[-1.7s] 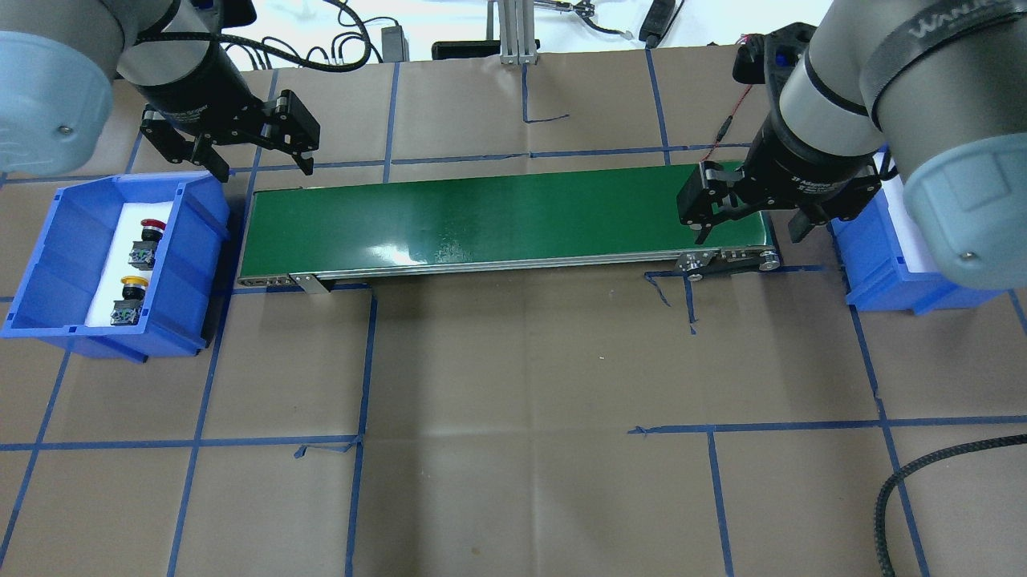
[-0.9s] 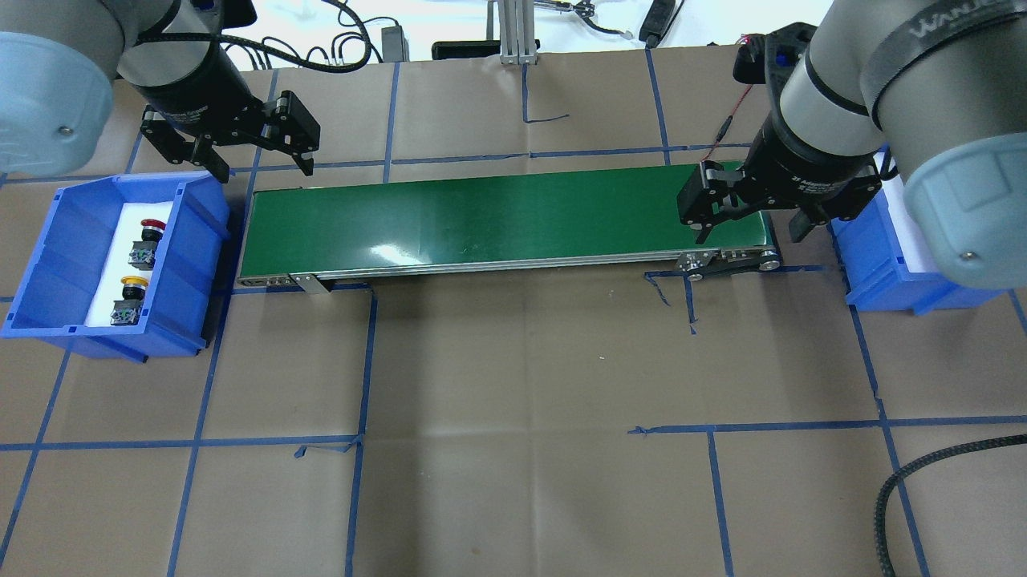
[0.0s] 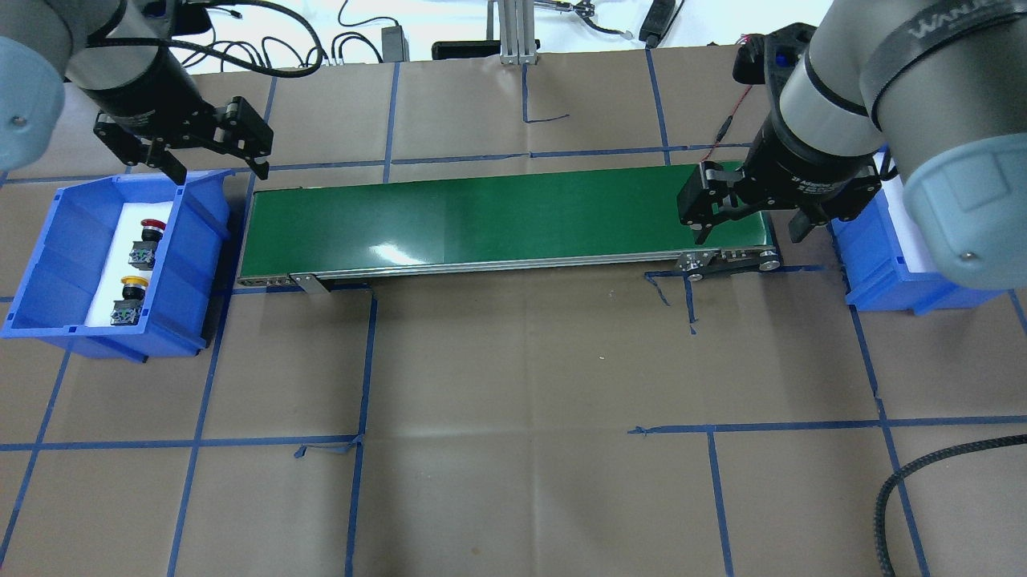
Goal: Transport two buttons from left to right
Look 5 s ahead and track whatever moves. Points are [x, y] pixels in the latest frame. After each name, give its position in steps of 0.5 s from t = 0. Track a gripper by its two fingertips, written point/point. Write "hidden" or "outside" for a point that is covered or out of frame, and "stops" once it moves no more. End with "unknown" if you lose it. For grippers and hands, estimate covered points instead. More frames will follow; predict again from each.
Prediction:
yellow push button: [130, 301] [130, 301] [130, 301] [130, 301] [130, 301] [130, 301] [127, 299] [114, 290] [102, 281] [62, 248] [79, 195]
robot's left gripper: [187, 179]/[263, 174] [63, 207]/[134, 202] outside/[59, 257] [31, 289]/[93, 285] [67, 302]/[125, 299] [90, 309]/[145, 306] [112, 316]/[162, 313] [126, 314]/[156, 312] [103, 294]/[127, 293] [56, 262]/[82, 261] [71, 209]/[98, 209]

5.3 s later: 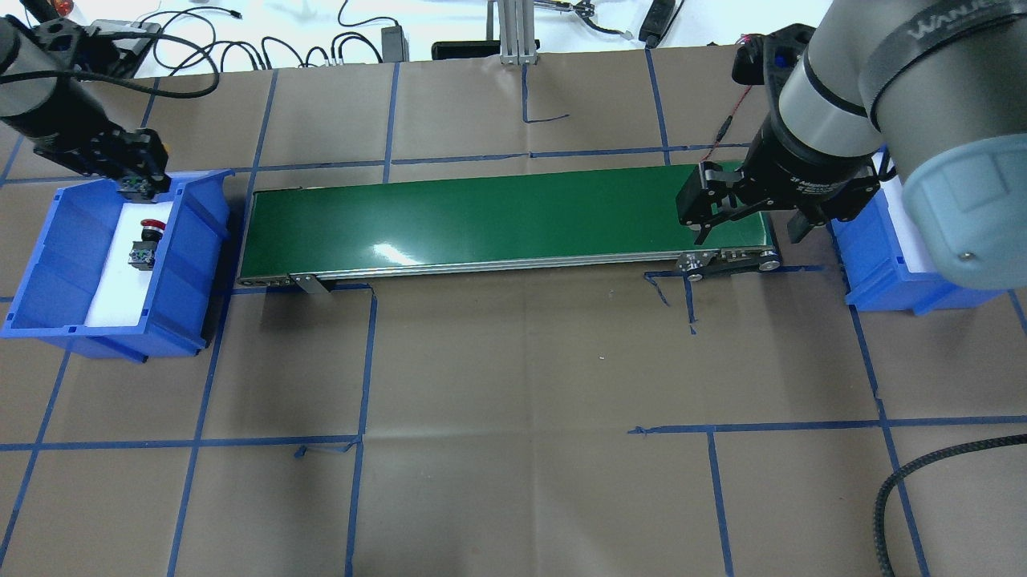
yellow push button: [141, 173] [259, 175] [298, 200] [323, 215] [336, 219] [349, 223] [363, 226] [378, 224] [392, 223] [406, 221] [420, 221]
robot's left gripper: [144, 187]/[172, 186] [260, 187]/[288, 186] [296, 212]/[322, 210] [316, 226]/[340, 224] [308, 234]/[348, 231] [271, 214]/[332, 209] [231, 192]/[301, 186] [203, 180]/[273, 174] [104, 183]/[167, 182] [50, 199]/[109, 200] [70, 211]/[126, 213]

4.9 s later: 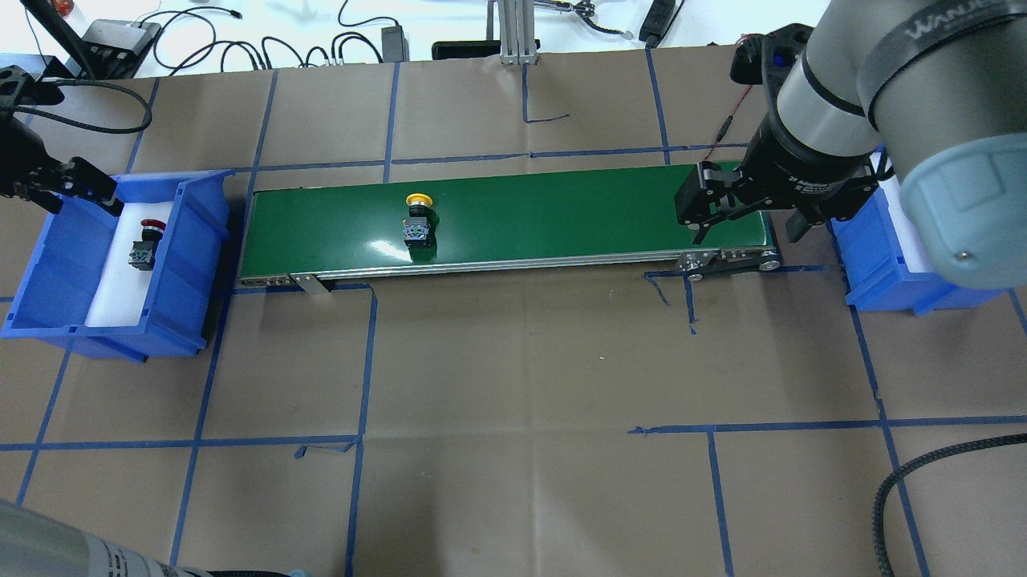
yellow push button: [417, 221] [432, 220] [445, 219] [458, 218] [471, 216] [484, 216] [498, 216] [512, 215] [525, 215] [539, 213] [553, 213]
red push button: [146, 244] [146, 244] [146, 244] [146, 244] [135, 234] [84, 210] [83, 193] [183, 175] [257, 196] [283, 217] [296, 230]
robot's left gripper: [63, 209]/[120, 211] [99, 226]/[152, 228] [124, 244]/[174, 246] [131, 244]/[171, 246] [129, 235]/[153, 236] [77, 209]/[104, 211] [63, 193]/[92, 193] [175, 173]/[206, 172] [250, 195]/[278, 193] [275, 218]/[301, 217] [281, 227]/[308, 226]

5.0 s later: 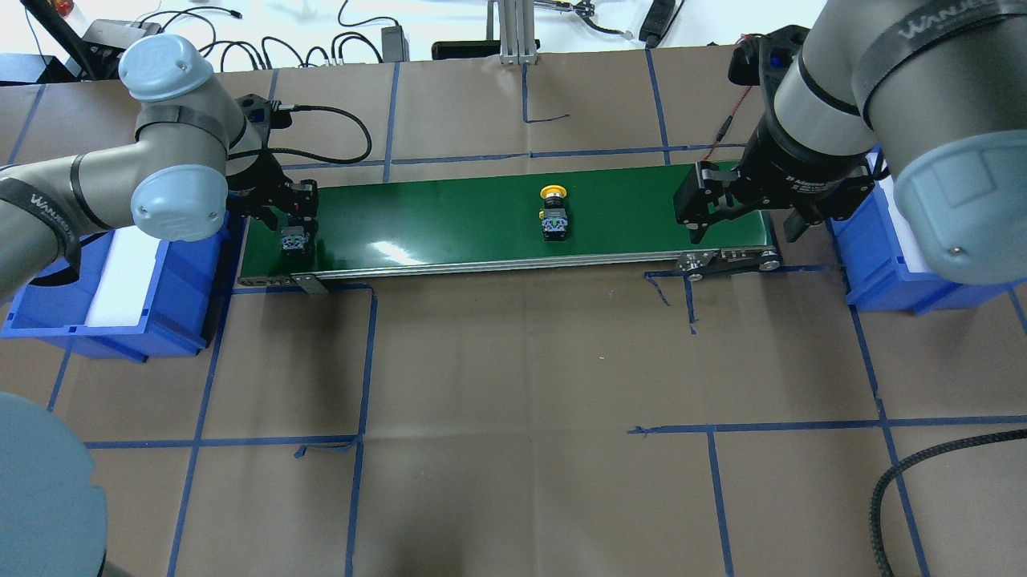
yellow push button: [554, 213] [566, 212] [578, 211] [590, 210] [602, 210] [614, 208] [626, 208] [640, 207] [653, 206] [664, 195] [712, 148]
red push button: [297, 231] [309, 229] [321, 228] [332, 228] [343, 228] [356, 227] [369, 226] [381, 225] [393, 224] [407, 223] [422, 223]
robot's left gripper: [280, 225]/[308, 225] [240, 185]/[299, 184] [219, 167]/[288, 163] [233, 184]/[309, 181] [238, 201]/[314, 197] stops
robot's right gripper: [698, 235]/[784, 234] [698, 235]/[784, 234] [699, 225]/[786, 223] [687, 209]/[766, 207] [669, 174]/[742, 173] [649, 173]/[714, 173] [635, 175]/[696, 174] [630, 185]/[688, 184] [629, 199]/[686, 198] [647, 200]/[674, 199] [688, 141]/[711, 140]

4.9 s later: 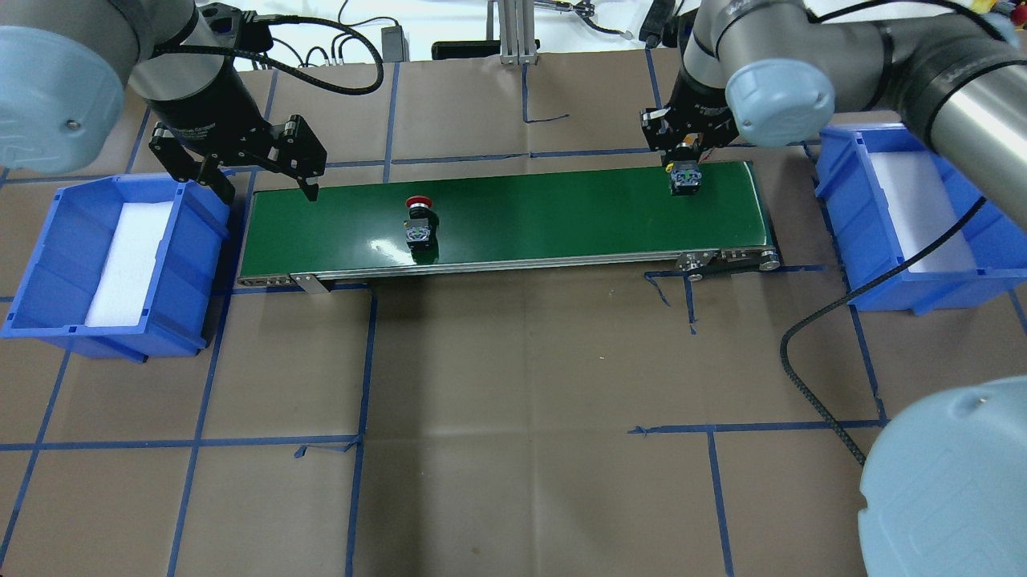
yellow push button: [682, 167] [817, 97] [901, 138] [942, 183] [927, 229] [921, 247] stops
red push button: [419, 223] [432, 223] [446, 222] [460, 221] [474, 220] [489, 219] [504, 218] [518, 217] [533, 216] [547, 215] [562, 214]
robot's right gripper: [670, 160]/[694, 159] [816, 76]/[840, 75] [937, 104]/[961, 102] [931, 176]/[953, 175] [918, 217]/[939, 216] [913, 239]/[934, 239] [901, 232]/[953, 232] [933, 185]/[998, 183] [942, 125]/[1016, 124] [862, 102]/[939, 108] [732, 111]/[808, 118]

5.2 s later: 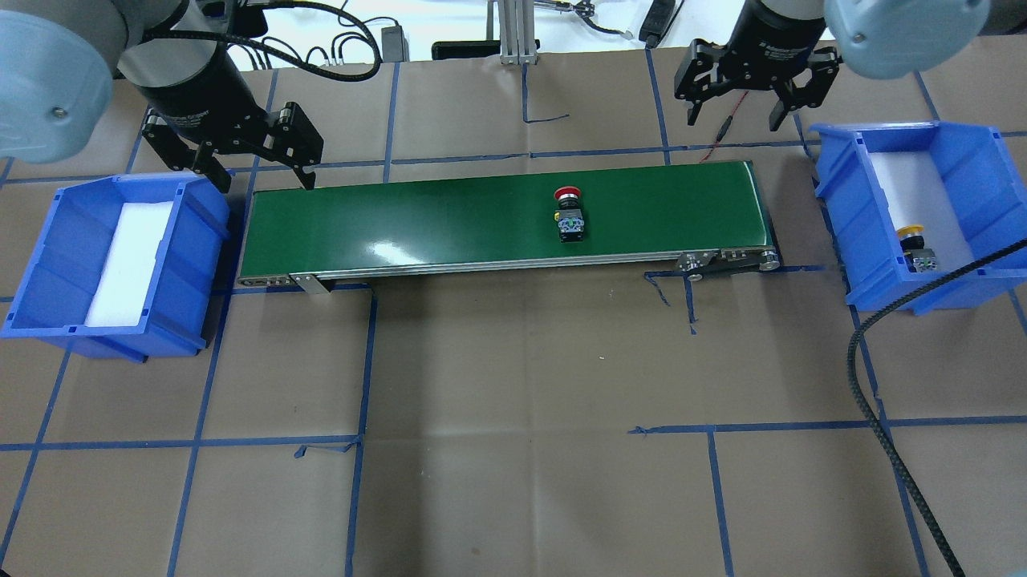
red push button: [568, 213] [585, 212] [601, 211] [615, 210] [630, 210] [645, 209] [660, 208] [673, 206] [682, 193] [793, 154] [912, 114]
robot's right gripper: [697, 119]/[772, 124] [669, 138]/[742, 143] [666, 144]/[738, 149] [662, 154]/[730, 158] [653, 163]/[716, 168] [646, 180]/[706, 185] [643, 196]/[702, 201] [648, 215]/[697, 219] [668, 208]/[693, 210] [746, 145]/[774, 146] [897, 121]/[926, 116]

